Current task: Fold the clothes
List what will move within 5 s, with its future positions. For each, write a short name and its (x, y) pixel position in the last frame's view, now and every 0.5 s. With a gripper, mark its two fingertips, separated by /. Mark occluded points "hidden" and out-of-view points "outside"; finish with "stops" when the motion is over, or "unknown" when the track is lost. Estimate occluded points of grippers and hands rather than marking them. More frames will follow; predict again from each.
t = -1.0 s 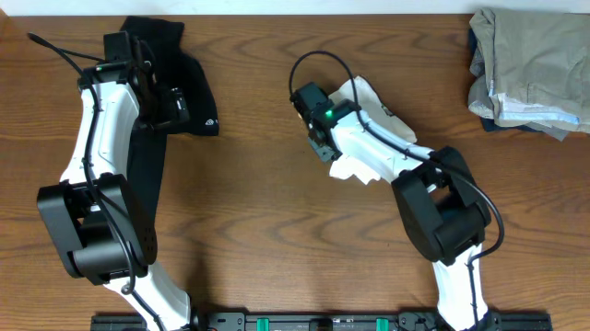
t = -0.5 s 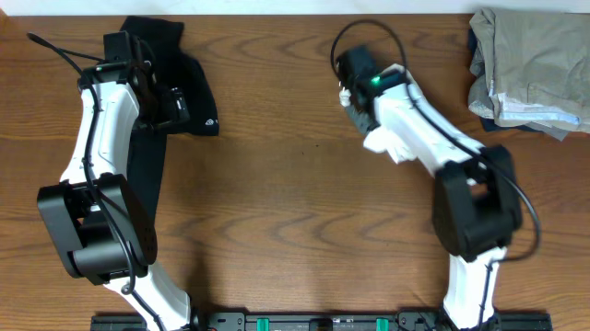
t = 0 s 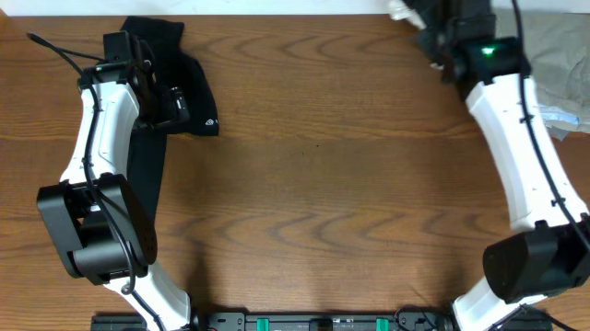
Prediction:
white garment: (442, 32) hidden hidden (577, 37) (559, 49) (546, 59) stops
robot's left gripper: (140, 125)/(182, 114) (140, 124)/(182, 113) (140, 124)/(181, 111) (140, 124)/(181, 111) (140, 124)/(181, 111) (140, 124)/(181, 111) (141, 120)/(181, 107) (140, 115)/(180, 101) stops
robot's right gripper: (454, 15)/(455, 14) outside outside outside (480, 51)/(526, 37) (478, 7)/outside (541, 21)/(587, 26) (511, 46)/(555, 51) (546, 15)/outside outside (551, 7)/outside

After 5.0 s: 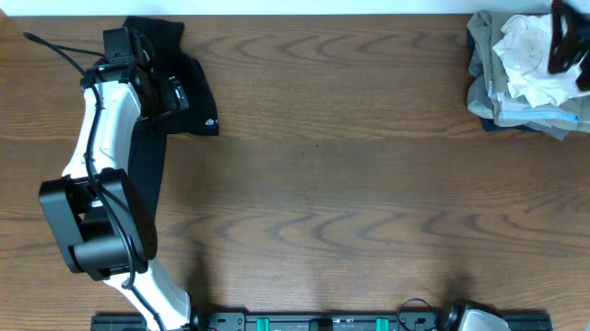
robot's left gripper: (140, 115)/(180, 101) (140, 115)/(180, 102) (140, 115)/(180, 102) (140, 115)/(180, 102) (140, 115)/(180, 102) (106, 87)/(155, 70) (45, 114)/(113, 93) (142, 142)/(201, 152) (153, 175)/(206, 178) (162, 183)/(211, 186) (160, 185)/(209, 186)
robot's right gripper: (551, 7)/outside (452, 136)/(516, 123) (427, 182)/(480, 173) (427, 187)/(480, 179) stops

